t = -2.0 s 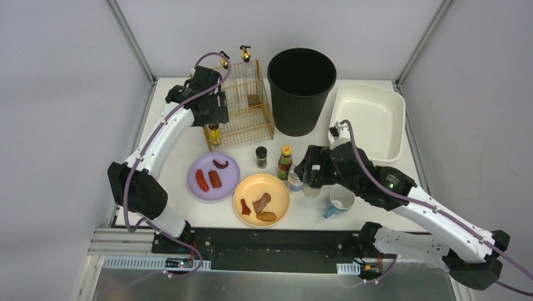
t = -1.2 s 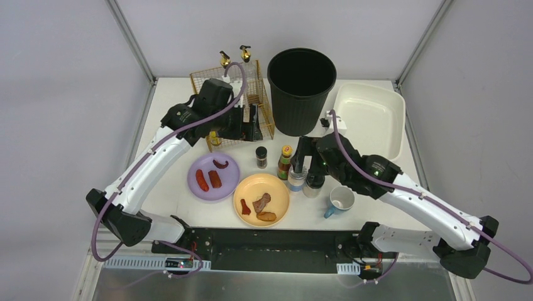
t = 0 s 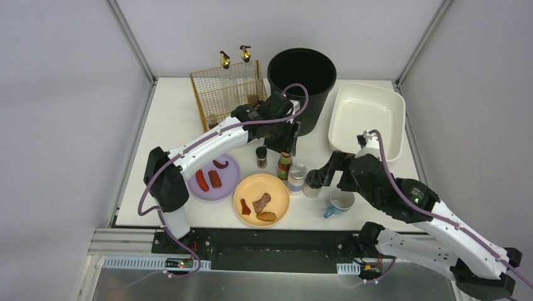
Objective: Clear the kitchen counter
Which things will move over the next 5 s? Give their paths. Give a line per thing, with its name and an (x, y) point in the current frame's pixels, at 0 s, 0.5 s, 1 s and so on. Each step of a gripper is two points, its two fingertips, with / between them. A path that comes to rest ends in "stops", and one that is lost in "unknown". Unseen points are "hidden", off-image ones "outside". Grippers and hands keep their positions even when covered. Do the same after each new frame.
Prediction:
sauce bottle with yellow cap: (285, 163) (283, 162) (280, 151) (275, 131) (251, 104) (229, 93) (215, 94) (210, 103) (212, 109) (215, 112) (216, 113)
robot's left gripper: (284, 151)/(295, 154) (282, 148)/(289, 150) (278, 139)/(285, 142) (272, 116)/(280, 118) (245, 87)/(253, 88) (220, 74)/(229, 73) (206, 70)/(214, 69) (203, 84)/(211, 82) (208, 98)/(216, 96) (204, 100)/(223, 95) (212, 104)/(233, 99)
robot's right gripper: (320, 170)/(345, 173) (319, 171)/(345, 174) (318, 171)/(343, 173) (317, 171)/(342, 173) (313, 170)/(338, 172) (310, 170)/(335, 172) (309, 170)/(334, 172) (306, 170)/(331, 171) (305, 170)/(330, 171) (305, 170)/(330, 172) (310, 171)/(335, 173)

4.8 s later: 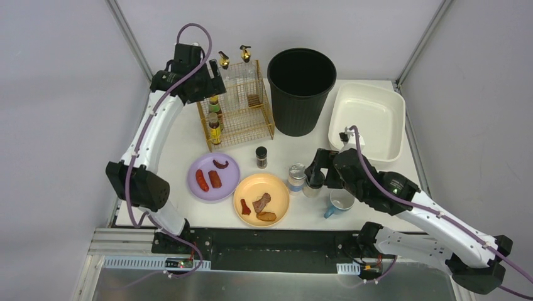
silver-lidded jar with blue label: (297, 177) (297, 177) (297, 177) (297, 177) (297, 177) (297, 177) (291, 173) (279, 139) (257, 107) (234, 95) (232, 98)
robot's left gripper: (205, 96)/(225, 90) (242, 125)/(263, 126) (271, 156)/(294, 164) (286, 165)/(308, 174) (290, 167)/(312, 177) (289, 167)/(307, 175) (289, 166)/(302, 172) (276, 133)/(291, 139) (244, 97)/(260, 99) (225, 86)/(240, 86) (224, 90)/(238, 89)
robot's right gripper: (307, 170)/(331, 172) (315, 173)/(340, 176) (328, 176)/(354, 181) (332, 177)/(358, 183) (331, 179)/(357, 184) (330, 179)/(355, 184) (329, 178)/(354, 184) (328, 178)/(352, 183) stops

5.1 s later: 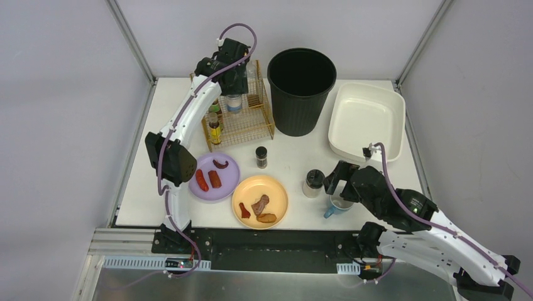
silver-lidded jar with blue label: (234, 100) (236, 107) (236, 113) (236, 114) (235, 114) (234, 112) hidden (234, 111) stops
robot's left gripper: (227, 92)/(240, 91) (229, 97)/(242, 95) (229, 101)/(244, 98) (229, 104)/(247, 101) (233, 103)/(253, 100) (250, 114)/(271, 114) (282, 143)/(303, 150) (296, 167)/(319, 178) (304, 171)/(326, 184) (305, 173)/(326, 186) (309, 174)/(321, 181)
robot's right gripper: (324, 180)/(348, 185) (325, 180)/(348, 185) (325, 180)/(348, 185) (325, 181)/(348, 186) (325, 180)/(349, 185) (327, 180)/(351, 186) (335, 176)/(360, 184) (344, 173)/(368, 181) (343, 176)/(368, 183) stops

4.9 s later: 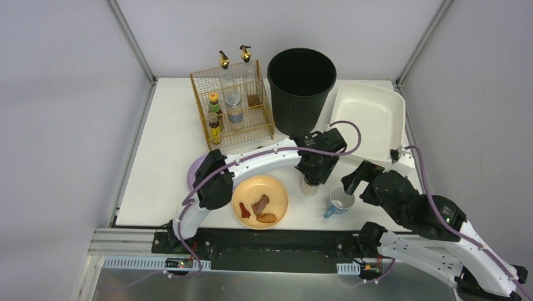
glass jar with black lid: (311, 181) (306, 177) (294, 139) (268, 106) (258, 98) (253, 96) (252, 99) (252, 104) (253, 106) stops
robot's left gripper: (309, 174)/(321, 181) (304, 170)/(317, 178) (287, 134)/(302, 140) (259, 100)/(276, 103) (243, 88)/(259, 89) (243, 88)/(258, 88) (245, 91)/(259, 89) (246, 95)/(259, 93) (247, 102)/(260, 100) (244, 104)/(263, 101) (242, 96)/(263, 93)
robot's right gripper: (344, 178)/(368, 186) (343, 179)/(368, 187) (341, 178)/(365, 185) (335, 178)/(359, 185) (332, 178)/(356, 184) (330, 178)/(354, 184) (329, 179)/(353, 185) stops

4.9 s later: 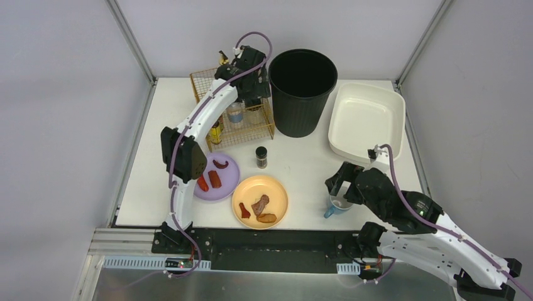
small pepper shaker: (261, 157) (261, 157) (261, 157) (261, 157) (261, 157) (262, 155) (264, 141) (247, 126) (236, 119) (233, 122) (234, 128)
robot's left gripper: (243, 99)/(264, 96) (236, 96)/(259, 93) (249, 137)/(272, 140) (250, 151)/(271, 155) (254, 154)/(268, 156) (257, 153)/(266, 155) (258, 138)/(268, 138) (240, 120)/(250, 119) (231, 116)/(240, 115) (228, 122)/(237, 121) (229, 127)/(238, 126)

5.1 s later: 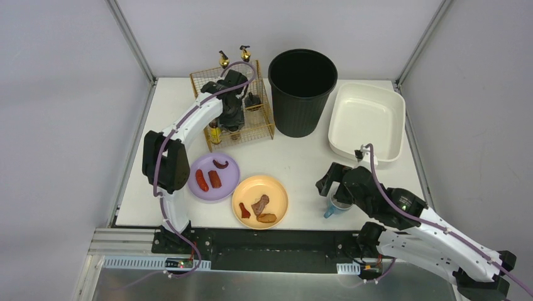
robot's left gripper: (229, 128)/(238, 127) (225, 129)/(242, 127) (230, 126)/(248, 123) (235, 117)/(255, 114) (218, 133)/(241, 131) (203, 146)/(226, 148) (199, 149)/(222, 153) (188, 155)/(213, 155) (177, 155)/(203, 153) stops
robot's right gripper: (317, 183)/(341, 189) (318, 183)/(341, 189) (317, 180)/(341, 185) (317, 168)/(342, 173) (306, 153)/(333, 156) (298, 144)/(326, 146) (301, 141)/(328, 143) (285, 162)/(309, 162) (270, 180)/(293, 182) (274, 195)/(292, 198) (275, 199)/(284, 201)

